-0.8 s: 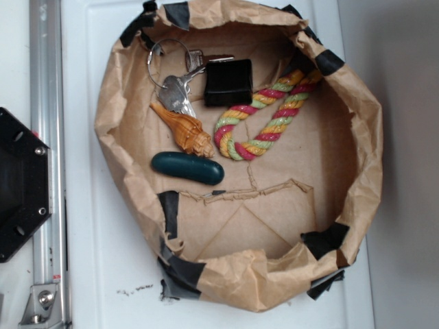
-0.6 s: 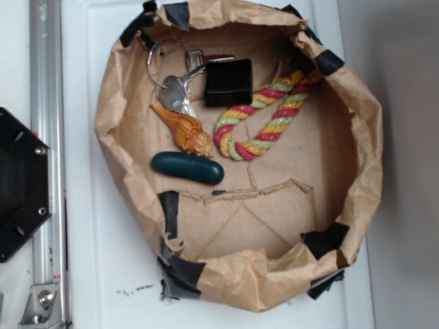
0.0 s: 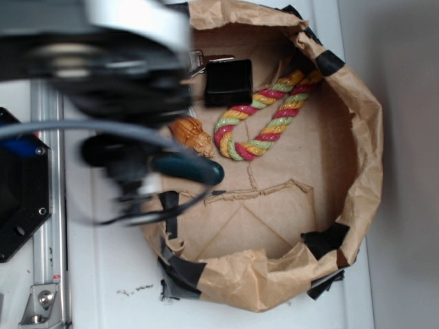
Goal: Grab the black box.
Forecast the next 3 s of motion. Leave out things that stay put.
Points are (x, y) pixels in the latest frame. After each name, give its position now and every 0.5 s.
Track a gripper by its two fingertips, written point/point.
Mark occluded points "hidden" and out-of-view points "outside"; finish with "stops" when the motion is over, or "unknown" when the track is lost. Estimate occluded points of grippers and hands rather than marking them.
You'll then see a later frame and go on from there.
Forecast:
robot's right gripper: (132, 79)/(152, 156) (221, 57)/(239, 117) (195, 51)/(210, 109) (195, 32)/(212, 89) (207, 36)/(219, 92) (220, 40)/(230, 93) (221, 42)/(230, 91)

